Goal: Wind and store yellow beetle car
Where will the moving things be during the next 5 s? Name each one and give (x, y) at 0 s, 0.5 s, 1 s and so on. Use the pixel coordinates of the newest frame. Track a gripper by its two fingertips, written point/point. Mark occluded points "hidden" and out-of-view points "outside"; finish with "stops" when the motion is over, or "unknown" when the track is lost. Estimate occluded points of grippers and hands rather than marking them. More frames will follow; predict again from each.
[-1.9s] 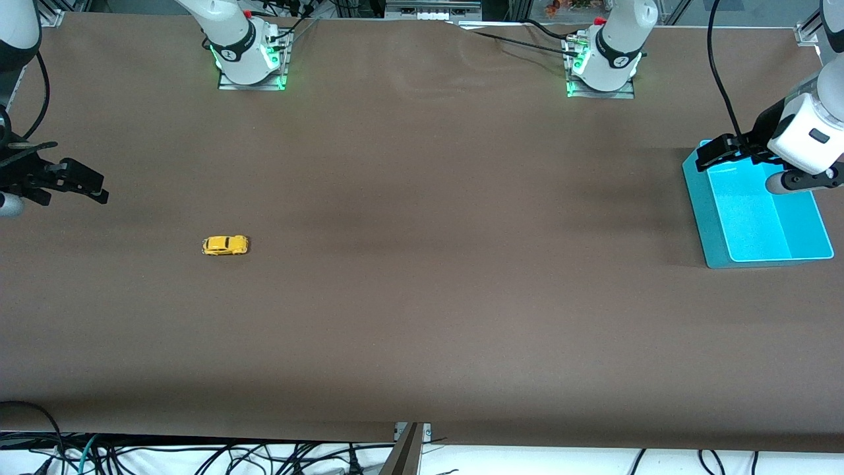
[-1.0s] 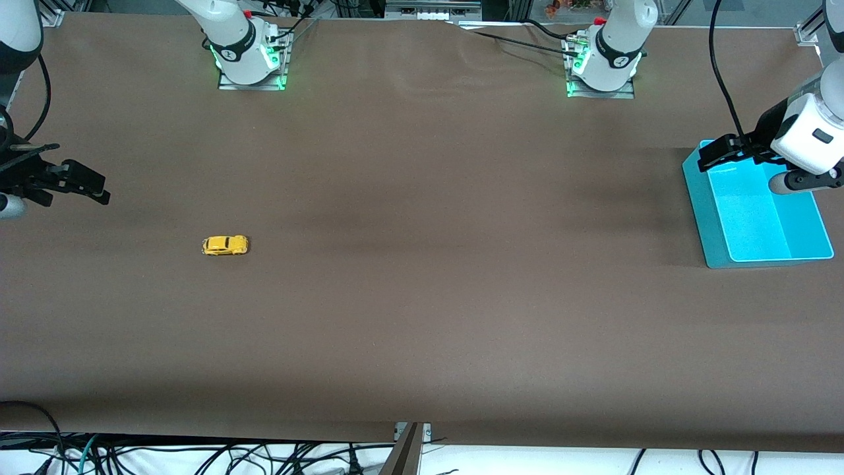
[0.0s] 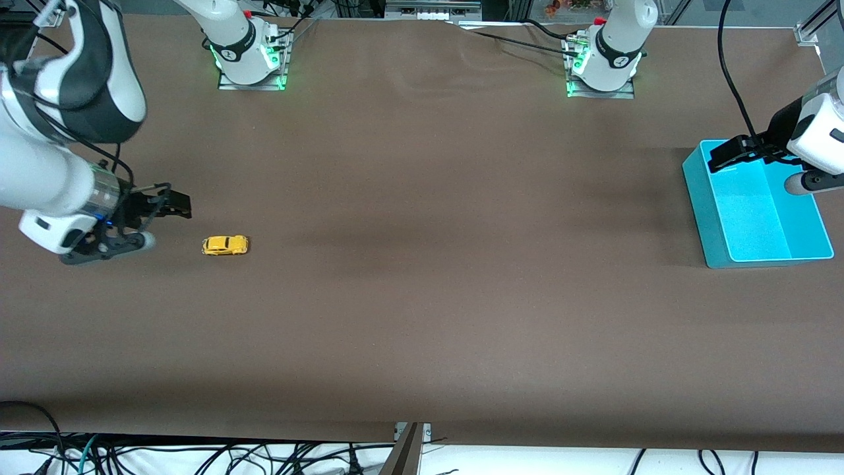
yellow beetle toy car: (226, 245) (226, 245) (226, 245) (226, 245) (226, 245) (226, 245) (226, 247) (228, 248) (227, 248) (197, 249) (166, 250)
robot's right gripper: (143, 224)/(187, 213) (176, 254)/(209, 228) (202, 268)/(221, 234) (215, 269)/(226, 235) (209, 262)/(216, 229) (205, 262)/(211, 230) (210, 258)/(214, 233) (217, 253)/(218, 240) (216, 253)/(218, 240) (182, 254)/(184, 241) (149, 254)/(152, 242)

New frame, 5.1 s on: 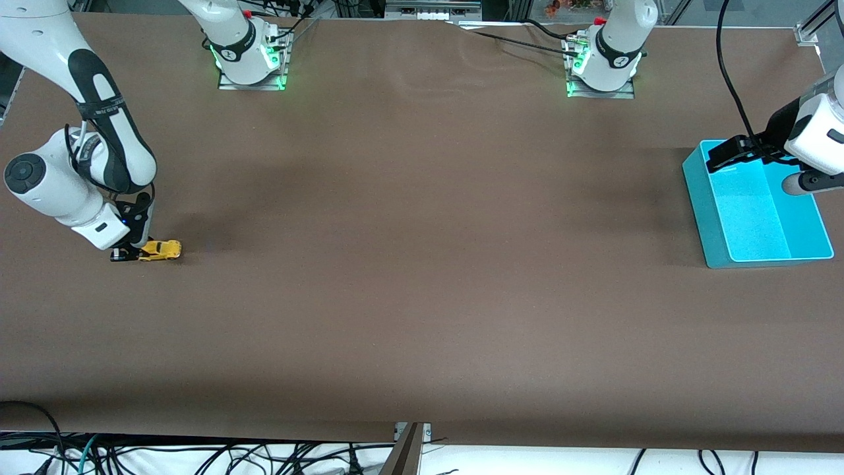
yellow beetle toy car: (160, 251) (164, 250) (222, 247) (402, 238) (552, 229) (668, 222) stops
robot's left gripper: (711, 167)/(761, 158) (711, 167)/(761, 159) (711, 167)/(760, 159) (711, 167)/(760, 159) (711, 167)/(760, 159) (711, 167)/(760, 159) (710, 168)/(760, 160) (729, 181)/(775, 167) (738, 207)/(769, 179) (695, 221)/(711, 188) (679, 224)/(683, 192)
robot's right gripper: (146, 255)/(149, 242) (148, 256)/(151, 242) (114, 277)/(121, 241) (69, 280)/(94, 241) (74, 274)/(116, 246) (91, 258)/(135, 242) (118, 244)/(162, 236) (69, 229)/(121, 223) (65, 201)/(119, 199) (55, 191)/(107, 192) (62, 192)/(115, 192)

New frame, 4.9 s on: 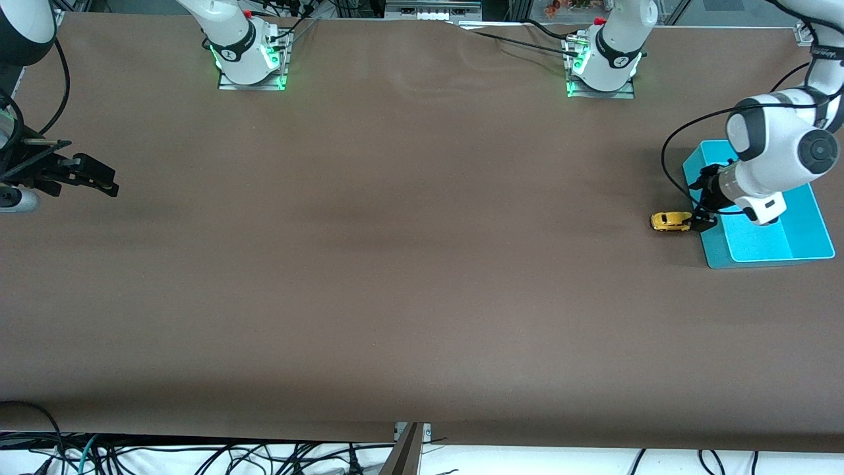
yellow beetle toy car: (673, 222) (673, 222) (673, 222) (680, 210) (712, 189) (753, 177) (740, 179) (729, 179) stops
robot's left gripper: (685, 222)/(691, 190) (670, 232)/(670, 200) (672, 233)/(670, 210) (679, 221)/(677, 206) (713, 194)/(711, 178) (758, 183)/(758, 168) (744, 187)/(744, 173) (722, 186)/(723, 173) (725, 191)/(725, 169) (759, 197)/(764, 161) (767, 212)/(781, 171)

